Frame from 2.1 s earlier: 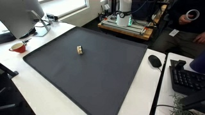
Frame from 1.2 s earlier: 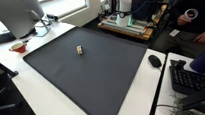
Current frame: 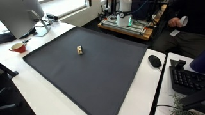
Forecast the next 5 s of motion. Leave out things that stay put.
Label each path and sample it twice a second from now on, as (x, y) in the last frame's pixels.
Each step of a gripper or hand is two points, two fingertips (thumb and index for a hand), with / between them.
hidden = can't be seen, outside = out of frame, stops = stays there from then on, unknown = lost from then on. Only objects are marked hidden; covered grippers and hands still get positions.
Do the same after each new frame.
white VR controller: (182, 21) (190, 6) (189, 18) (187, 17) (187, 15) (182, 21) (186, 18) (184, 21) (183, 22) (183, 21) (185, 18)
human hand on the left: (180, 19)/(180, 27) (188, 6)/(187, 14) (187, 17)/(189, 23) (185, 16)/(186, 22) (186, 14)/(185, 20) (183, 20)/(181, 25) (183, 16)/(185, 23) (182, 19)/(181, 25) (181, 19)/(180, 26) (182, 18)/(180, 25) (183, 15)/(181, 22)
gripper: (90, 6)/(105, 8) (81, 13)/(95, 13) (80, 13)/(94, 14) (72, 25)/(86, 26) (73, 28)/(86, 29) (76, 38)/(87, 36) (74, 42)/(86, 41) (74, 48)/(85, 46) (72, 49)/(83, 47) (73, 50)/(80, 49) (74, 50)/(78, 49)

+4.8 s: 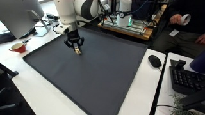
small beige and black ring-shaped object: (78, 50) (77, 50) (75, 47) (76, 46) (77, 45) (77, 45) (77, 45) (77, 45) (77, 45) (78, 46) (78, 48)
white VR controller: (184, 20) (187, 15) (193, 11) (194, 8) (193, 7) (192, 7) (191, 7) (189, 7) (190, 9) (189, 14) (189, 16)
human hand on the left: (182, 16)/(180, 24) (185, 12)/(184, 19) (191, 6)/(189, 13) (192, 4)/(190, 11) (191, 3)/(189, 11) (189, 3)/(188, 11) (188, 3)/(186, 11) (187, 3)/(185, 11) (187, 6)/(185, 13) (187, 10)/(185, 17) (186, 12)/(184, 19)
gripper: (74, 50)/(79, 49) (74, 50)/(78, 49) (71, 47)/(75, 46) (72, 45)/(76, 45) (73, 44)/(77, 44) (73, 44)/(77, 44) (73, 44)/(77, 44) (73, 44)/(77, 44) (73, 44)/(77, 44) (74, 45)/(79, 45) (75, 48)/(79, 48)

